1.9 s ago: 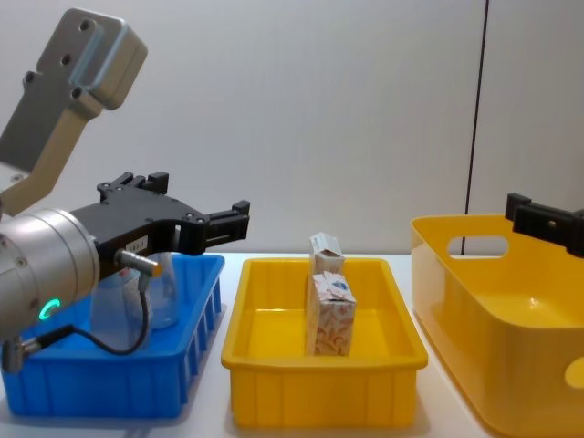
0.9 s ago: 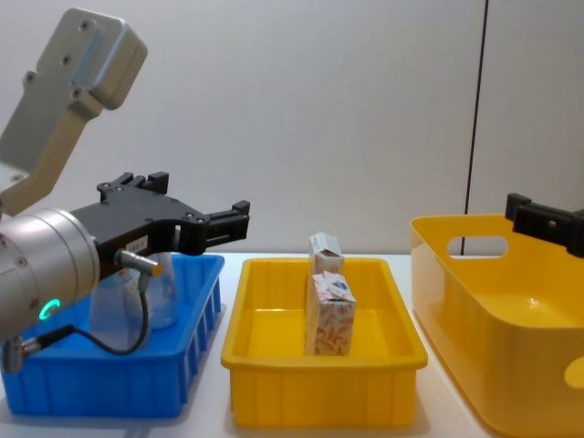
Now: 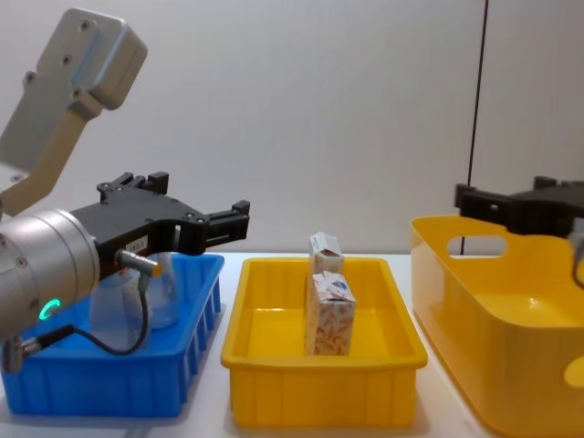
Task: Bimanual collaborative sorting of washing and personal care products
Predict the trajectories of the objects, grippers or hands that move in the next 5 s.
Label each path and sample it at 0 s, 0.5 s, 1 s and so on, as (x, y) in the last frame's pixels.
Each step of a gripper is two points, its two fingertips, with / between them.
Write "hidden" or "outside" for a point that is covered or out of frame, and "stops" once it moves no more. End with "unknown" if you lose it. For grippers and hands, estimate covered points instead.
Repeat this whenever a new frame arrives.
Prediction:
white carton with orange pattern: (330, 318) (330, 318) (330, 318) (330, 318) (330, 318) (329, 318) (323, 318) (315, 301) (342, 241) (412, 234) (497, 275)
right gripper: (460, 197)/(539, 188) (400, 204)/(476, 199) (360, 227)/(421, 223) (324, 249)/(374, 243) (300, 268)/(347, 260) (290, 286)/(333, 278) (290, 301)/(324, 293) (295, 278)/(320, 272) (322, 216)/(347, 210) (391, 188)/(417, 182) (478, 193)/(505, 186)

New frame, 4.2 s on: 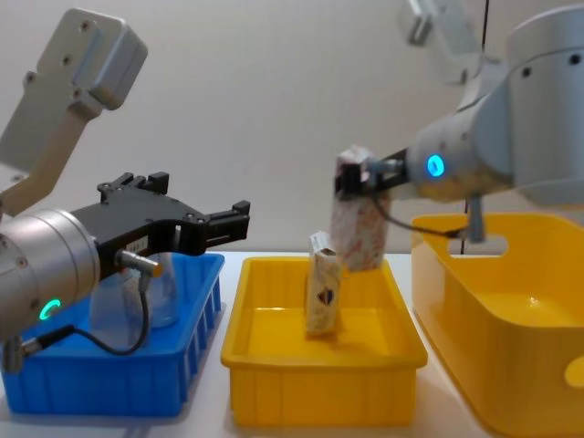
white carton with orange pattern: (360, 209) (446, 250) (531, 292) (570, 337) (576, 365) stops
left gripper: (244, 217)/(161, 185) (244, 217)/(161, 185) (244, 217)/(161, 185) (244, 217)/(161, 185) (241, 217)/(158, 186) (234, 218)/(150, 187) (207, 217)/(120, 189) (178, 216)/(89, 198) (165, 231)/(85, 218) (155, 248)/(87, 242) (147, 263)/(94, 260)
right gripper: (339, 185)/(364, 180) (426, 190)/(452, 184) (512, 194)/(540, 187) (545, 193)/(579, 187) (535, 180)/(582, 176) (516, 157)/(582, 153) (523, 166)/(582, 162) (529, 174)/(582, 170) (531, 176)/(582, 172) stops

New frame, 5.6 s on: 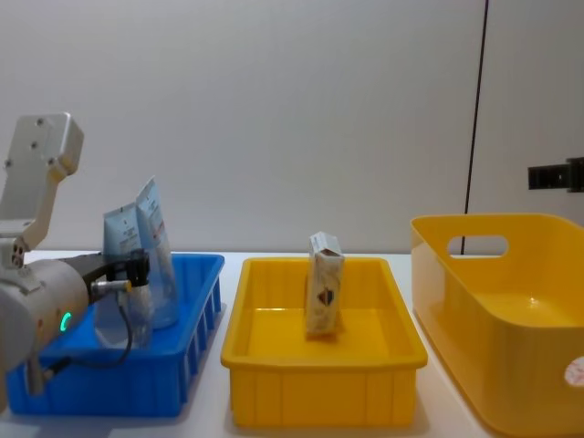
light blue and white tube: (124, 287) (132, 253) (148, 178) (214, 118) (291, 90) (350, 82) (372, 81) (379, 80) stops
left gripper: (141, 262)/(122, 260) (143, 222)/(125, 220) (157, 145)/(139, 144) (224, 83)/(206, 84) (302, 49)/(283, 52) (362, 38)/(343, 42) (385, 36)/(366, 40) (393, 36)/(373, 39) stops
right gripper: (532, 178)/(582, 174) (532, 178)/(582, 174) (532, 178)/(582, 174) (532, 178)/(582, 174) (529, 177)/(582, 173) (513, 174)/(573, 168) (485, 170)/(547, 159) (462, 165)/(526, 148) (439, 150)/(508, 126) (412, 137)/(478, 108) (386, 134)/(444, 104)

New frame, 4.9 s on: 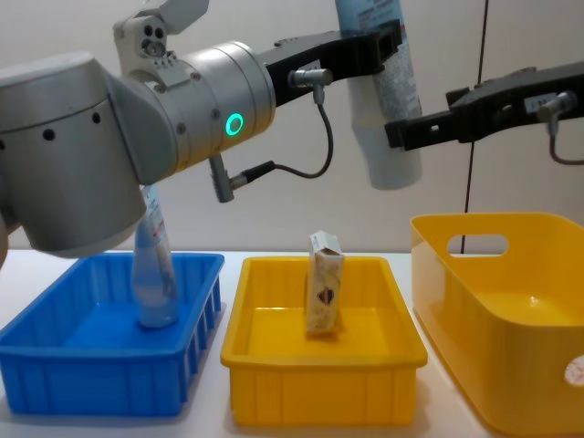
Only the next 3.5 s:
light blue and white tube: (381, 80) (381, 80) (372, 83) (406, 78) (468, 79) (523, 173) (529, 243) (523, 301)
left gripper: (395, 36)/(376, 39) (395, 36)/(376, 39) (409, 32)/(363, 39) (423, 32)/(343, 38) stops
right gripper: (390, 135)/(452, 103) (373, 132)/(415, 109) (370, 125)/(390, 113) (405, 122)/(423, 111) (466, 126)/(484, 116) (537, 142)/(567, 133) outside outside

